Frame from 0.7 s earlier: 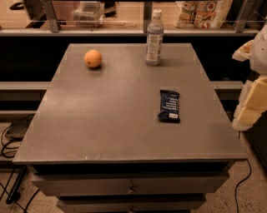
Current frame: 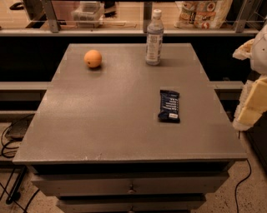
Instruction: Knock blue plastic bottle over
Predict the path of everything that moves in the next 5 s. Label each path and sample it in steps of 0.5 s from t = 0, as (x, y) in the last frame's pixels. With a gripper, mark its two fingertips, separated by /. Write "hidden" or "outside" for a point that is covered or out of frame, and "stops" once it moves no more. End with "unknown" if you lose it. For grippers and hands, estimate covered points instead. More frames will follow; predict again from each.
clear plastic water bottle: (155, 39) (155, 39) (155, 39) (155, 39) (155, 39) (155, 39) (155, 39) (155, 39) (155, 39) (153, 39) (149, 40)
robot gripper: (239, 126)/(234, 55) (228, 108)/(233, 46) (218, 90)/(232, 36) (211, 78)/(231, 30) (199, 72)/(221, 29) (183, 64)/(206, 27) (170, 59)/(192, 26) (160, 55)/(181, 26) (152, 51)/(172, 26) (145, 46)/(160, 28) (142, 41)/(147, 32)

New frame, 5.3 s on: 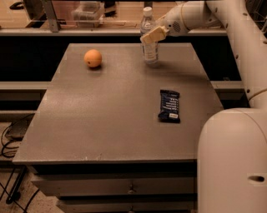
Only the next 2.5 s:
clear plastic water bottle: (149, 37) (154, 37) (157, 45) (154, 54) (152, 64) (150, 70)
robot gripper: (142, 40)/(146, 32) (147, 44)/(150, 35) (151, 52)/(153, 42) (151, 65)/(152, 42) (150, 77)/(152, 41) (150, 85)/(152, 40)

